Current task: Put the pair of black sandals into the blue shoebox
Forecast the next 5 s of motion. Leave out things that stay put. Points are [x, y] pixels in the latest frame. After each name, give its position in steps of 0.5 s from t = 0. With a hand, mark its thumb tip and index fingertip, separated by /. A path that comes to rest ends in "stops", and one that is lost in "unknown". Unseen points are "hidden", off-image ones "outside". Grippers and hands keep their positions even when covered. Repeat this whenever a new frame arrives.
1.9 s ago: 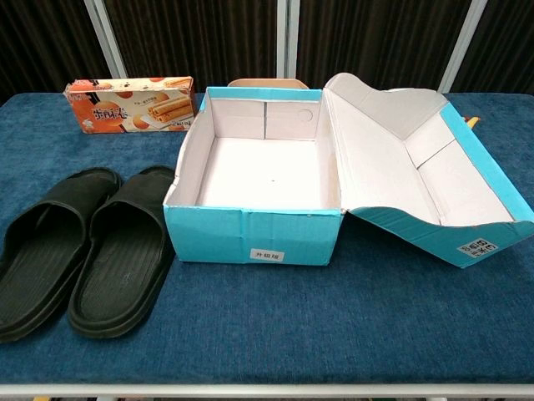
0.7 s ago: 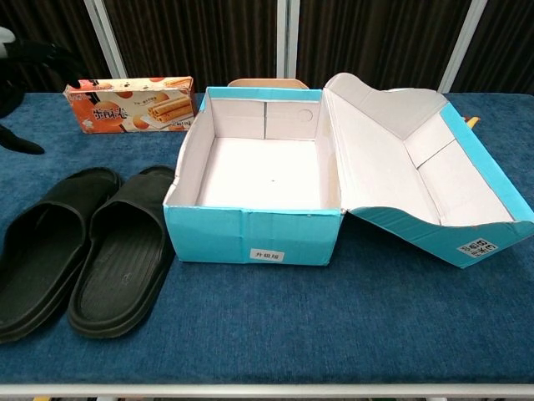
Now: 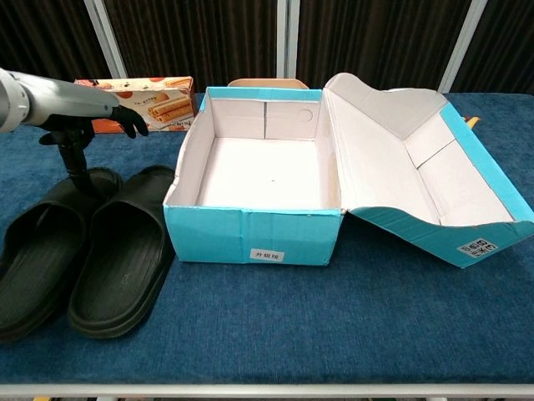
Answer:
black sandal: [127, 252] [127, 252] [124, 251] [123, 248] [111, 200] [141, 110] [242, 105] [283, 127] [295, 160] [295, 172] [300, 173]
left robot hand: [99, 197]/[147, 134] [124, 207]/[175, 160] [139, 215]/[171, 180] [141, 210]/[169, 179] [113, 150]/[139, 119] [113, 58]/[142, 32] [225, 68]/[241, 34] [267, 97]/[279, 61] [281, 139]/[290, 103] [280, 161]/[286, 120] [286, 155]/[291, 90]

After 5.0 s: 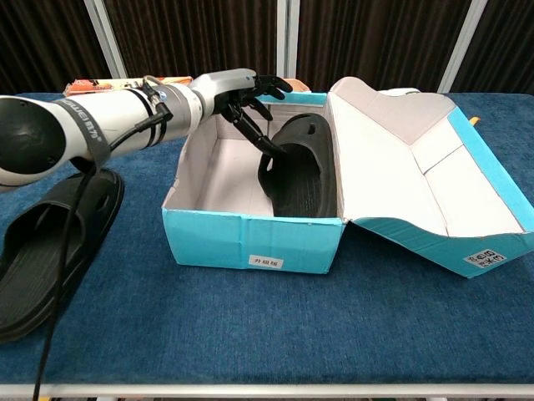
black sandal: [50, 252] [50, 252] [50, 252] [50, 252] [61, 233] [79, 99] [179, 65] [233, 98] [240, 139] [239, 156] [236, 166]
left robot hand: [286, 155]/[291, 90] [154, 145]/[171, 74] [44, 185]/[82, 112] [42, 228]/[84, 164] [43, 205]/[72, 167] [43, 76]/[64, 37] [150, 48]/[165, 6] [205, 82]/[224, 36] [214, 126]/[233, 81] [218, 150]/[234, 110] [216, 166]/[232, 120]

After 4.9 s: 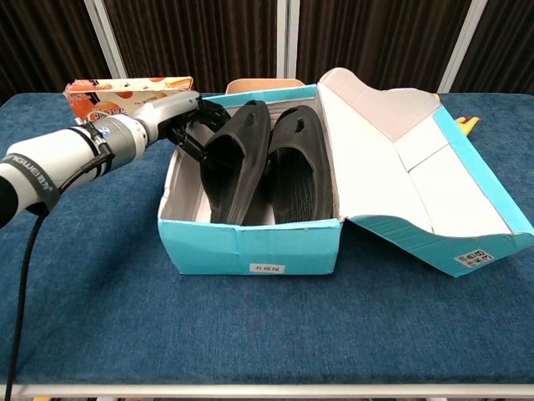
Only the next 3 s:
blue shoebox: [335, 180] [338, 181] [340, 181] [340, 182] [343, 181] stops
left robot hand: [217, 165]/[231, 124] [214, 167]/[237, 104] [211, 153]/[244, 91] [225, 162]/[260, 114] [208, 138]/[241, 90] [181, 104]/[214, 49] outside

